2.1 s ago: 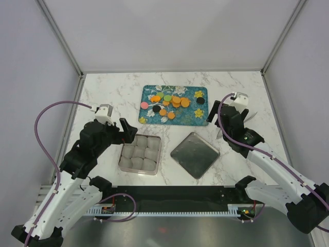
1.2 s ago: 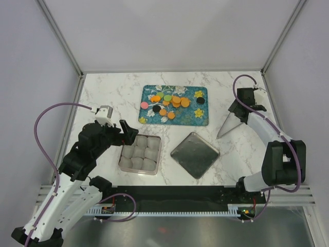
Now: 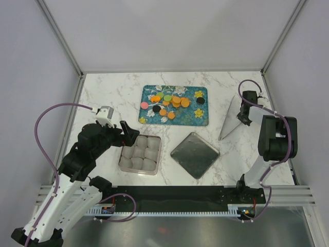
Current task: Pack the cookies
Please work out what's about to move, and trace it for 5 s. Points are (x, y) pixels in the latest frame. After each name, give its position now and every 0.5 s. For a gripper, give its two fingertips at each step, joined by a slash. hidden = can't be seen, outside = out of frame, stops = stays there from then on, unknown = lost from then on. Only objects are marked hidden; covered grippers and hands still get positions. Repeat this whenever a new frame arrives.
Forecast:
metal tongs: (232, 120) (219, 101) (178, 91) (163, 90) (162, 93) (161, 95) (162, 94) (161, 95) stops
robot's left gripper: (123, 129)/(139, 131) (133, 129)/(147, 131) (151, 120)/(160, 122) (157, 110)/(165, 112) (161, 106)/(165, 108) (161, 106)/(165, 107) (162, 107)/(164, 108) (162, 108)/(164, 108) (161, 109)/(164, 109) (161, 108)/(163, 108) (158, 106)/(163, 105)
robot's right gripper: (244, 121)/(244, 121) (236, 104)/(236, 104) (179, 86)/(179, 86) (160, 85)/(160, 85) (157, 86)/(157, 86) (157, 86)/(157, 86) (158, 85)/(158, 85) (158, 86)/(158, 86) (165, 85)/(166, 88) (185, 93)/(189, 97) (199, 99)/(209, 101)

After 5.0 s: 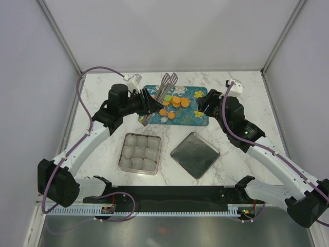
metal tongs: (160, 97) (161, 108) (164, 118) (164, 121) (164, 122) (164, 122) (163, 124) (162, 124) (160, 120) (159, 124) (161, 126)
robot's left gripper: (158, 107)/(163, 106) (157, 119)/(163, 120) (158, 124)/(165, 125) (157, 127)/(164, 129) (158, 128)/(165, 129) (158, 129)/(165, 130) (157, 131)/(164, 133) (158, 132)/(164, 133) (156, 127)/(161, 128) (154, 131)/(161, 132) (155, 134)/(162, 135)
robot's right gripper: (199, 99)/(209, 101) (198, 107)/(210, 107) (197, 108)/(208, 108) (196, 109)/(207, 108) (196, 109)/(207, 108) (196, 109)/(207, 108) (196, 109)/(207, 108) (196, 109)/(207, 108) (195, 110)/(206, 109) stops

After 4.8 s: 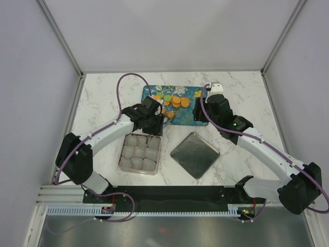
metal tongs: (160, 127) (162, 126) (163, 125) (163, 123) (159, 122) (144, 139) (140, 149) (141, 152) (142, 152) (144, 146) (153, 128)
round orange cookie: (171, 115) (171, 115) (171, 114) (171, 112) (169, 110) (156, 123) (152, 135) (151, 139) (154, 142) stops
robot's left gripper: (155, 133)/(162, 134) (156, 132)/(163, 134) (158, 130)/(164, 132) (158, 129)/(164, 130) (156, 125)/(161, 126) (139, 144)/(145, 145) (136, 159)/(142, 159) (137, 159)/(143, 160) (137, 158)/(145, 159) (139, 153)/(146, 153) (147, 134)/(155, 135)
robot's right gripper: (194, 111)/(204, 110) (193, 111)/(204, 110) (193, 111)/(204, 110) (193, 111)/(204, 110) (193, 111)/(204, 110) (191, 113)/(201, 112) (189, 113)/(198, 112) stops

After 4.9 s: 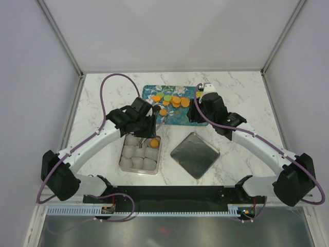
metal tongs: (153, 129) (155, 123) (156, 121) (156, 121) (156, 119) (153, 117) (143, 127) (135, 140) (129, 151) (130, 151) (132, 142)
round orange cookie: (163, 112) (163, 112) (163, 112) (163, 111) (163, 109) (161, 106) (152, 113) (144, 125) (138, 137) (139, 140) (140, 140)
robot's left gripper: (147, 136)/(155, 136) (149, 130)/(157, 131) (150, 129)/(158, 129) (153, 128)/(159, 128) (153, 126)/(158, 126) (152, 123)/(156, 123) (140, 135)/(144, 136) (128, 152)/(133, 152) (127, 158)/(132, 158) (128, 158)/(133, 157) (128, 153)/(134, 153)

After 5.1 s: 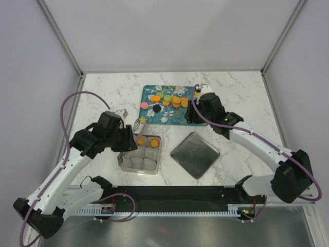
metal tongs: (132, 138) (147, 121) (151, 117) (151, 117) (151, 116) (148, 116) (138, 128) (128, 144) (123, 151) stops
round black cookie: (157, 109) (157, 109) (157, 109) (157, 108) (157, 107) (154, 104) (145, 113) (135, 128) (130, 135) (129, 137) (128, 137)
robot's left gripper: (129, 147)/(137, 147) (140, 129)/(150, 129) (144, 124)/(153, 124) (146, 123)/(154, 124) (147, 123)/(153, 124) (145, 121)/(151, 121) (133, 134)/(140, 134) (125, 151)/(131, 150) (121, 159)/(127, 158) stops

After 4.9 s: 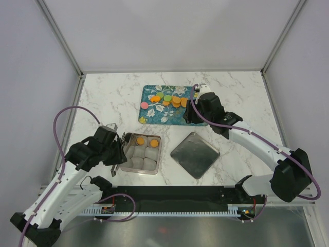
metal tongs: (122, 152) (122, 152) (122, 152) (122, 152) (123, 148) (135, 136) (156, 119) (171, 108) stops
robot's left gripper: (120, 161)/(126, 159) (120, 160)/(126, 159) (119, 160)/(127, 159) (119, 160)/(127, 158) (119, 159)/(127, 157) (128, 138)/(136, 137) (157, 112)/(164, 112) (167, 113)/(174, 114) stops
robot's right gripper: (184, 116)/(193, 114) (184, 116)/(193, 114) (184, 116)/(193, 114) (184, 116)/(193, 114) (184, 116)/(193, 114) (184, 116)/(193, 114) (192, 114)/(202, 113) (196, 113)/(207, 112) (197, 115)/(207, 114) stops

